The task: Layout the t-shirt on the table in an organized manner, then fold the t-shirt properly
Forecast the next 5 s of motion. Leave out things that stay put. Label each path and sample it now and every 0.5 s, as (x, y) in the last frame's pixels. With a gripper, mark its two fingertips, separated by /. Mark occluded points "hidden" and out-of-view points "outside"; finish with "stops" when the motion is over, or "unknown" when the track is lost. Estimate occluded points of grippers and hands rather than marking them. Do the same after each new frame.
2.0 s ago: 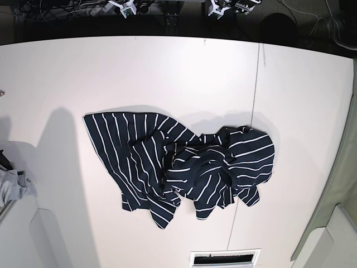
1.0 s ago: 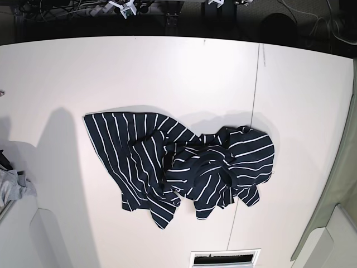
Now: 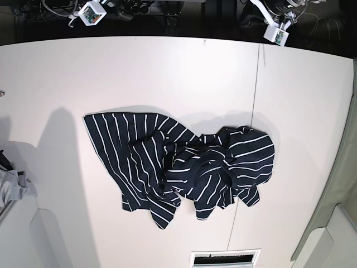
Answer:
navy striped t-shirt: (177, 162) (177, 162) (177, 162) (180, 162) (190, 166) (186, 173) (185, 151) (187, 147) (187, 148) (190, 152) (204, 172)
robot's left gripper: (236, 27)/(234, 26) (271, 79)/(257, 69) (275, 144)/(257, 137) (251, 158)/(234, 151) (293, 188)/(292, 188) (305, 195)/(300, 193) (300, 149)/(288, 147) (322, 122)/(311, 124) (317, 119)/(301, 119) (298, 133)/(297, 133) outside
robot's right gripper: (130, 20)/(130, 20) (81, 122)/(76, 123) (99, 144)/(79, 140) (126, 143)/(107, 142) (89, 152)/(87, 152) (63, 155)/(62, 155) (75, 154)/(57, 151) (77, 134)/(61, 129) (98, 132)/(83, 126) (103, 126)/(101, 126) (89, 167)/(88, 167)

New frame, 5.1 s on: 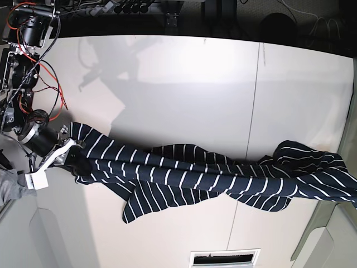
navy striped t-shirt: (206, 176) (191, 152) (181, 130) (176, 124) (178, 124) (178, 129) (175, 136) (172, 136) stops
robot's left gripper: outside (318, 124)/(317, 123) (303, 94)/(292, 83) (330, 144)/(316, 140) (284, 168)/(273, 171) (298, 181)/(298, 181) (309, 197)/(298, 196) (311, 147)/(299, 146) (319, 138)/(306, 138) (307, 136)/(293, 136) (289, 134)/(288, 134)
robot's right gripper: (86, 176)/(85, 176) (84, 137)/(83, 137) (70, 124)/(53, 122) (57, 171)/(39, 165) (100, 170)/(82, 165) (95, 167)/(94, 168) (69, 158)/(51, 155) (73, 143)/(56, 138) (56, 114)/(40, 108) (63, 106)/(46, 100) (86, 103)/(85, 102)

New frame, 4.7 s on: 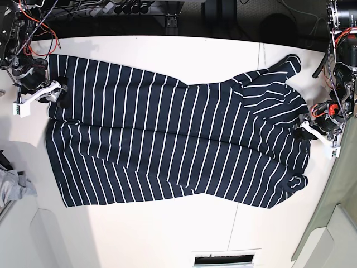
navy striped t-shirt: (172, 136) (172, 136) (169, 120) (170, 115) (174, 116) (178, 119) (176, 129) (174, 139) (173, 146) stops
robot's left gripper: (304, 137)/(290, 138) (285, 123)/(285, 123) (299, 98)/(298, 97) (307, 88)/(306, 88) (334, 142)/(333, 141) outside outside (306, 222)/(305, 222) (291, 193)/(279, 189) (310, 127)/(299, 124) (293, 102)/(279, 100)
robot's right gripper: (70, 106)/(52, 101) (81, 99)/(80, 99) (57, 75)/(56, 75) (54, 73)/(53, 73) (44, 82)/(43, 82) outside outside (28, 200)/(27, 200) (50, 188)/(33, 183) (26, 137)/(11, 130) (52, 137)/(35, 132)

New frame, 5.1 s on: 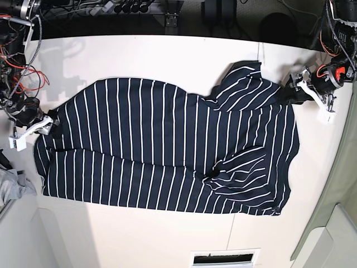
navy striped t-shirt: (174, 146) (178, 140) (182, 133) (178, 130) (178, 130) (176, 127) (177, 127) (182, 127) (183, 127) (184, 127) (187, 127)
robot's left gripper: (288, 103)/(274, 102) (305, 121)/(304, 120) (312, 124)/(311, 123) (301, 115)/(301, 114) (295, 110)/(295, 110) (295, 105)/(294, 105) (294, 107)/(293, 107) (294, 107)/(293, 106) (293, 102)/(292, 101) stops
robot's right gripper: (59, 139)/(44, 134) (57, 148)/(56, 148) (52, 159)/(35, 154) (48, 107)/(32, 101) (78, 110)/(62, 103) (51, 109)/(50, 108) (73, 147)/(72, 147) (149, 140)/(136, 147) (125, 168)/(108, 172) (132, 152)/(116, 154) (136, 157)/(135, 157)

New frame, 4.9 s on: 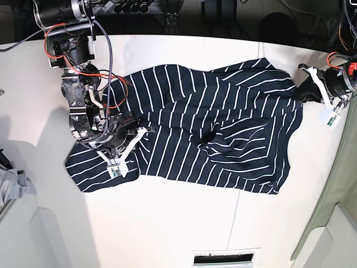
navy striped t-shirt: (186, 127) (192, 130) (165, 123) (162, 111) (160, 109) (159, 108) (157, 107) (156, 107) (155, 107) (160, 112) (163, 116)
robot's left gripper: (292, 102)/(292, 101) (305, 110)/(304, 110) (302, 91)/(301, 91) (310, 92)/(301, 86) (311, 120)/(299, 112) (309, 127)/(297, 119) (308, 130)/(295, 121) (247, 137)/(233, 121) (210, 141)/(195, 127) (215, 148)/(215, 148) (208, 231)/(206, 228)
robot's right gripper: (137, 154)/(136, 154) (88, 180)/(87, 181) (19, 98)/(18, 98) (21, 81)/(4, 78) (42, 131)/(27, 123) (91, 155)/(73, 150) (81, 151)/(77, 150) (77, 150)/(77, 150) (77, 149)/(77, 149) (81, 150)/(80, 150) (49, 192)/(49, 192)

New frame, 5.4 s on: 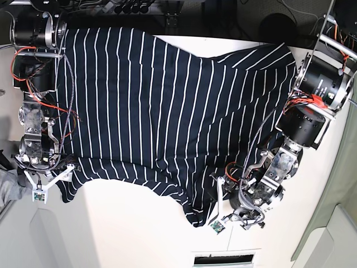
navy striped t-shirt: (160, 116) (159, 116) (159, 116) (156, 122) (158, 123) (161, 122) (161, 122) (186, 120) (203, 117) stops
robot's left gripper: (221, 221)/(205, 204) (237, 156)/(228, 145) (240, 90)/(239, 90) (260, 130)/(260, 130) (222, 164)/(222, 164) (202, 134)/(202, 134) (179, 70)/(179, 69) (240, 135)/(240, 134) (222, 153)/(222, 153) (232, 138)/(232, 137) (234, 84)/(234, 84)
robot's right gripper: (58, 182)/(36, 177) (57, 137)/(56, 137) (105, 155)/(105, 156) (91, 137)/(91, 137) (133, 108)/(133, 108) (143, 178)/(142, 178) (168, 163)/(168, 163) (137, 151)/(136, 151) (165, 106)/(165, 106) (156, 175)/(156, 175) (146, 167)/(146, 167)

